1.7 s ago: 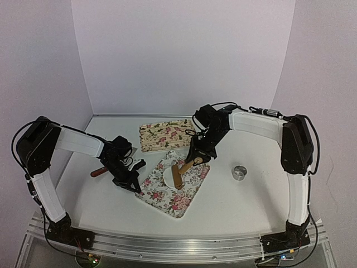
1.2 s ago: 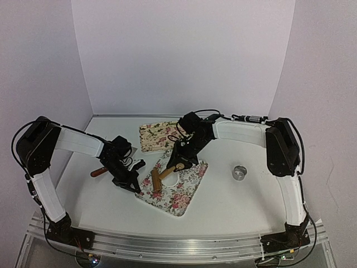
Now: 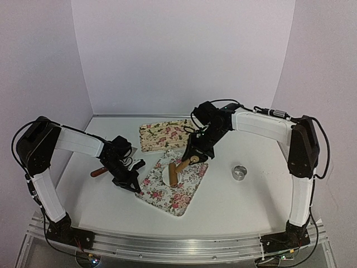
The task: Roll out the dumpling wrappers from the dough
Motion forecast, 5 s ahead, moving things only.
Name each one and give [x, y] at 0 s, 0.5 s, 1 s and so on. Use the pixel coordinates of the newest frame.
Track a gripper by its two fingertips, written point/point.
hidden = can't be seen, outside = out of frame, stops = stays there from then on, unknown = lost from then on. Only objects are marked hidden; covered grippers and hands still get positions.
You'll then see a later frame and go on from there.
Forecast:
wooden double-ended dough roller: [181, 169] [183, 170] [177, 167] [171, 166] [171, 167] [176, 168] [181, 169] [182, 169] [182, 169] stops
white dough: [172, 176] [172, 176] [169, 173] [166, 171] [165, 172] [167, 172] stops
right gripper: [182, 161]/[189, 165] [185, 162]/[193, 166] [180, 160]/[187, 164] [173, 160]/[180, 164] [173, 160]/[181, 165] [179, 161]/[186, 166] [184, 162]/[190, 167] [185, 162]/[192, 167] [186, 162]/[193, 167] [188, 162]/[194, 167] [189, 162]/[196, 168]

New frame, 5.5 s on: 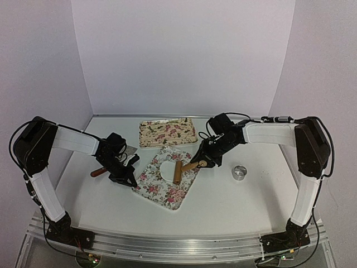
wooden double-ended dough roller: [186, 169] [187, 169] [194, 170] [201, 169] [197, 166] [191, 165] [187, 169] [182, 168] [179, 168] [177, 167] [171, 167]
white dough: [170, 171] [170, 171] [171, 171] [177, 173] [181, 173] [183, 174] [182, 173] [180, 172] [178, 171] [177, 171] [172, 171]
white floral tray: [167, 178] [167, 178] [167, 178] [172, 179] [177, 180] [180, 180] [179, 180] stops
left gripper: [135, 188]/[137, 185] [135, 187]/[137, 185] [134, 187]/[137, 185] [131, 181]/[136, 179] [139, 177]/[146, 176] [148, 176]/[155, 175] [153, 180]/[156, 178] stops
right gripper: [190, 162]/[197, 168] [191, 162]/[198, 168] [197, 164]/[204, 169] [203, 162]/[211, 167] [199, 158]/[206, 163] [193, 157]/[201, 162] [190, 161]/[197, 166] [185, 161]/[192, 166] [181, 161]/[188, 165] [179, 160]/[187, 165] [173, 161]/[180, 166]

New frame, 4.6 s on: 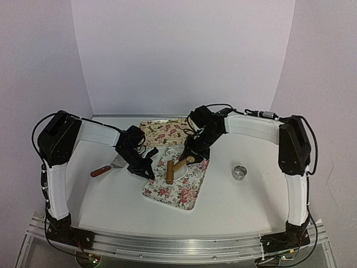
wooden double-ended dough roller: [177, 167] [170, 167] [170, 170] [177, 169] [189, 164] [192, 167] [184, 166] [182, 167] [191, 167] stops
right gripper: [179, 160]/[186, 165] [172, 161]/[179, 166] [171, 163]/[179, 167] [178, 161]/[186, 165] [190, 157]/[197, 161] [193, 160]/[200, 164] [186, 158]/[193, 163] [184, 160]/[191, 165] [193, 160]/[200, 165] [194, 161]/[201, 166] [194, 163]/[201, 167]

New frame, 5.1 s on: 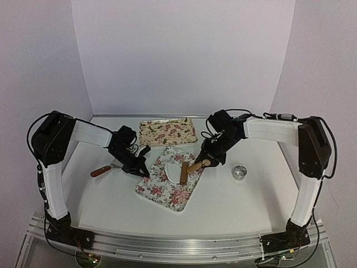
wooden double-ended dough roller: [192, 169] [188, 169] [184, 168] [183, 168] [186, 169] [175, 167] [175, 168] [184, 168] [170, 166] [165, 167] [164, 167]
white dough: [176, 173] [175, 172] [174, 172] [173, 172] [173, 172] [170, 170] [170, 170] [170, 170] [168, 169] [166, 169] [165, 168]
right gripper: [195, 163]/[202, 167] [191, 163]/[198, 167] [187, 162]/[194, 167] [187, 162]/[194, 167] [190, 162]/[197, 167] [177, 160]/[185, 165] [178, 162]/[185, 167] [187, 161]/[194, 167] [172, 159]/[179, 164] [167, 160]/[174, 165] [166, 160]/[173, 164]

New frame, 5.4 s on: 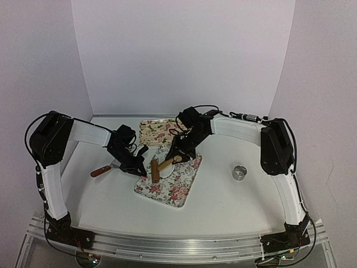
wooden double-ended dough roller: [163, 166] [168, 168] [180, 168] [188, 168] [197, 168] [201, 166] [198, 169] [188, 173] [183, 175] [172, 177] [173, 178]
white dough: [163, 167] [168, 169] [170, 170] [169, 170] [168, 171] [166, 177] [164, 180] [168, 184] [168, 185] [168, 185] [172, 185]
white floral tray: [168, 176] [169, 177] [169, 177] [168, 178] [167, 178] [164, 184] [162, 186] [168, 191] [168, 192] [169, 192] [172, 191]
left gripper: [144, 176]/[147, 174] [146, 177]/[148, 175] [146, 177]/[148, 175] [145, 176]/[148, 174] [143, 177]/[145, 175] [140, 182]/[142, 179] [138, 185]/[141, 183] [142, 188]/[145, 186] [143, 189]/[145, 186] [143, 189]/[146, 187] [146, 189]/[149, 187]
right gripper: [165, 160]/[172, 164] [171, 161]/[179, 166] [183, 161]/[190, 166] [191, 161]/[198, 167] [200, 162]/[207, 167] [202, 159]/[210, 163] [198, 161]/[206, 165] [189, 166]/[196, 169] [183, 166]/[191, 170] [173, 170]/[180, 173] [174, 171]/[182, 175]

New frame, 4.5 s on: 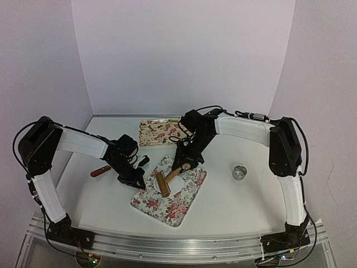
wooden double-ended dough roller: [171, 178] [174, 178] [199, 174] [196, 172] [213, 158] [224, 147] [224, 154] [221, 153] [221, 154] [216, 157] [216, 157]
left gripper: [143, 189]/[146, 187] [147, 189]/[149, 187] [147, 189]/[150, 187] [146, 188]/[149, 186] [145, 180]/[149, 178] [136, 162]/[144, 159] [118, 153]/[132, 146] [117, 153]/[131, 147] [117, 153]/[131, 147] [115, 152]/[129, 146] [112, 155]/[125, 149]
right gripper: [172, 170]/[180, 174] [175, 171]/[182, 175] [200, 166]/[208, 170] [196, 165]/[204, 167] [211, 151]/[220, 153] [224, 139]/[232, 143] [227, 147]/[234, 151] [225, 147]/[236, 152] [228, 149]/[245, 153] [240, 153]/[258, 158] [244, 165]/[255, 168]

